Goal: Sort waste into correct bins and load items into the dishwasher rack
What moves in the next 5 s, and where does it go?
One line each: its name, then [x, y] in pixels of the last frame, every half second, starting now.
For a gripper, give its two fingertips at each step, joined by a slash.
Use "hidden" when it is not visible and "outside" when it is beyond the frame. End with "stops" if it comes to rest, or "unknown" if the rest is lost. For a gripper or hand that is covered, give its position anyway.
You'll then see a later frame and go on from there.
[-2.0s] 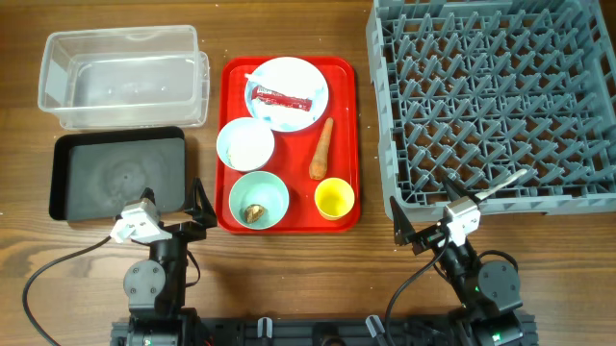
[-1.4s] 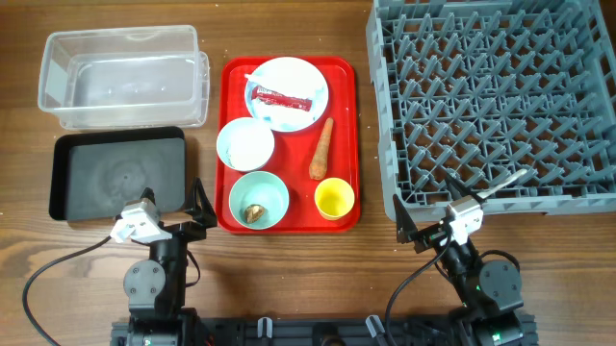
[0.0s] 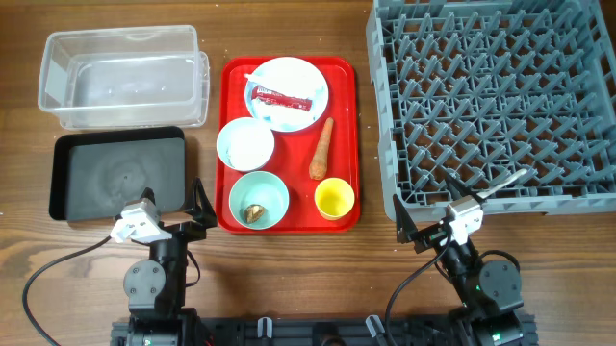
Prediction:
light blue bowl: [245, 144] [245, 144] [245, 144] [245, 144] [245, 144] [245, 144] [245, 144] [245, 144] [226, 149] [148, 163] [150, 147]
white rice: [248, 149] [248, 149] [248, 149] [248, 149] [248, 149] [248, 149] [248, 149] hidden hidden [141, 171] [137, 169]
robot's left gripper: [151, 189]/[195, 178] [151, 189]/[195, 178] [151, 189]/[195, 178] [151, 189]/[195, 178] [161, 182]/[206, 178] [153, 151]/[202, 133] [213, 138]/[251, 133] [261, 143]/[281, 143] [268, 137]/[268, 137] [160, 142]/[160, 142] [143, 120]/[143, 120]
robot's right gripper: [395, 195]/[443, 175] [395, 195]/[443, 175] [395, 195]/[443, 175] [395, 195]/[443, 175] [399, 192]/[450, 166] [374, 145]/[420, 116] [363, 140]/[403, 121] [364, 143]/[400, 130] [367, 143]/[398, 132] stops

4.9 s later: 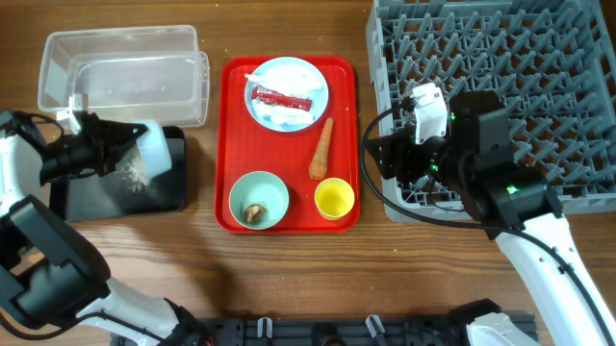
light blue bowl: [152, 149] [141, 142] [135, 138] [213, 116] [238, 134] [247, 141] stops
green bowl: [259, 200] [259, 200] [259, 200] [259, 200] [259, 200] [259, 200] [237, 177] [176, 154] [146, 142] [155, 131] [244, 187]
brown food scrap: [254, 213] [254, 213] [254, 213] [254, 213] [254, 213] [254, 213] hidden [132, 167] [127, 170] [118, 174] [116, 175]
robot's left gripper: [147, 128]/[147, 128] [111, 115]/[111, 115] [115, 119]/[115, 119] [244, 103]/[244, 103] [265, 151]/[285, 156] [271, 190]/[301, 193] [285, 198]/[285, 198] [158, 141]/[158, 141] [113, 114]/[113, 114] [121, 118]/[121, 118] [270, 182]/[270, 182]
robot's right gripper: [368, 144]/[399, 133] [369, 150]/[400, 140] [369, 150]/[400, 140] [369, 146]/[400, 136] [369, 149]/[400, 139] [371, 148]/[402, 138] [371, 149]/[403, 139] stops

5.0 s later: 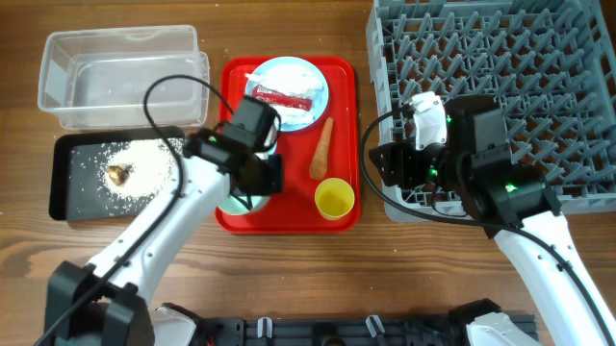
green bowl: [244, 187] [261, 194] stops
red wrapper: [282, 98] [282, 97] [282, 97] [274, 86] [233, 30] [115, 12] [126, 84] stops
twisted white napkin: [284, 81] [284, 80] [284, 80] [273, 78] [221, 70] [124, 75] [167, 82] hidden [167, 82] stops
crumpled white napkin: [285, 113] [285, 113] [285, 113] [274, 101] [218, 38] [97, 15] [94, 84] stops
carrot: [321, 150] [321, 150] [321, 150] [321, 150] [321, 150] [321, 150] [321, 150] [321, 150] [321, 150] [320, 146] [286, 130]
robot's left gripper: [270, 182]/[270, 182] [262, 177]/[298, 179] [265, 72]/[300, 96] [278, 87]/[301, 109] [274, 67]/[274, 67] [119, 33]/[119, 33] [107, 55]/[141, 39] [242, 117]/[282, 120] [314, 149]/[343, 155] [320, 157]/[325, 158] [306, 128]/[311, 128]
robot's right gripper: [371, 153]/[403, 144] [371, 152]/[403, 142] [371, 157]/[405, 147] [372, 157]/[406, 147] [373, 156]/[407, 147] [373, 156]/[407, 147] [372, 155]/[407, 146] [367, 149]/[410, 139] [379, 151]/[421, 151] stops

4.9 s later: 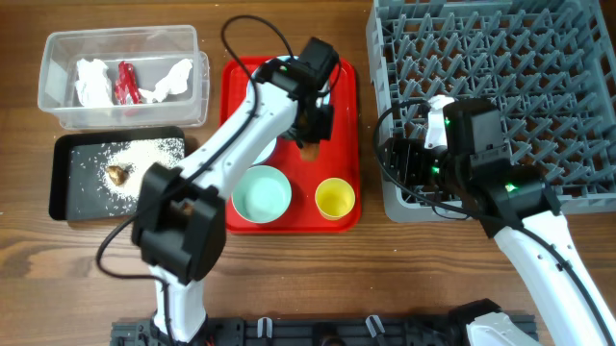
carrot: [313, 130] [180, 130] [127, 179] [125, 191] [123, 204] stops
yellow cup: [334, 198] [334, 198] [334, 198] [333, 194] [331, 189] [323, 158] [316, 124] [310, 105] [310, 98] [322, 81] [333, 98]
robot's left gripper: [313, 139]/[317, 139] [185, 135]/[190, 133] [132, 184]/[135, 177] [153, 132]/[181, 112] [303, 181]/[329, 186] [299, 131]/[299, 130] [302, 113]/[302, 113] [301, 114]/[303, 113] [300, 117]/[300, 117] [321, 106]/[322, 107] [320, 105]/[327, 108]
robot's right gripper: [379, 151]/[422, 151] [380, 144]/[423, 144] [380, 145]/[423, 145] [379, 145]/[423, 144] [380, 148]/[424, 148] [379, 147]/[423, 147] [321, 133]/[340, 112] [321, 130]/[326, 113] [333, 118]/[337, 104] [331, 122]/[334, 108] [332, 125]/[338, 102]

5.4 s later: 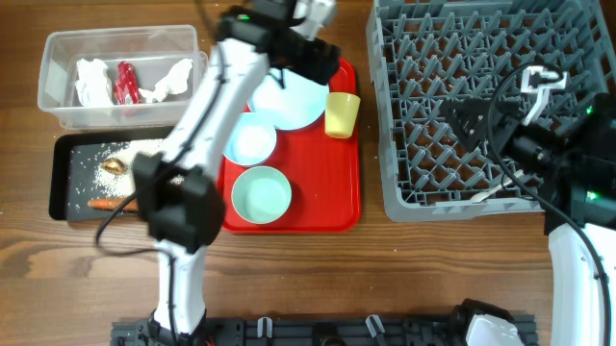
yellow cup: [342, 114] [340, 115] [324, 137] [313, 150] [303, 160] [317, 165] [330, 172] [337, 181] [323, 172] [311, 148] [309, 144]
robot's left gripper: [300, 53]/[336, 69] [333, 74]/[359, 101] [343, 107]/[355, 123] [317, 130]/[329, 141] [301, 124]/[320, 141] [314, 137]/[331, 156] [321, 146]/[343, 168] [359, 197]/[361, 197] [324, 165]/[324, 165] [319, 154]/[327, 159] [321, 150]/[322, 151]
robot's right gripper: [441, 104]/[463, 101] [437, 123]/[466, 122] stops

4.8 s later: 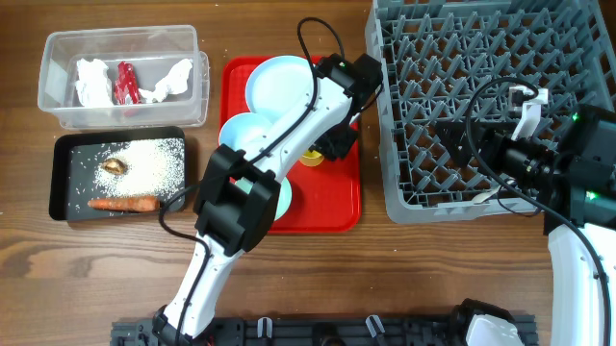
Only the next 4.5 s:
yellow cup: [311, 147] [306, 139] [316, 119] [327, 98] [336, 86] [345, 86] [354, 86] [379, 103] [416, 132] [453, 161]
robot's left gripper: [315, 151]/[326, 158] [319, 144]/[319, 144] [291, 81]/[291, 81] [314, 77]/[314, 77] [328, 80]/[328, 80] [327, 73]/[327, 73] [322, 83]/[330, 83] [291, 76]/[304, 77] [255, 81]/[290, 89] [253, 83]/[289, 90]
robot's right gripper: [437, 126]/[467, 126] [437, 126]/[467, 126] [435, 121]/[460, 117] [381, 113]/[391, 98] [348, 95]/[357, 80] [339, 104]/[345, 91] [357, 97]/[360, 85] [384, 94]/[389, 90] [465, 137]/[499, 146] [458, 159]/[490, 168]

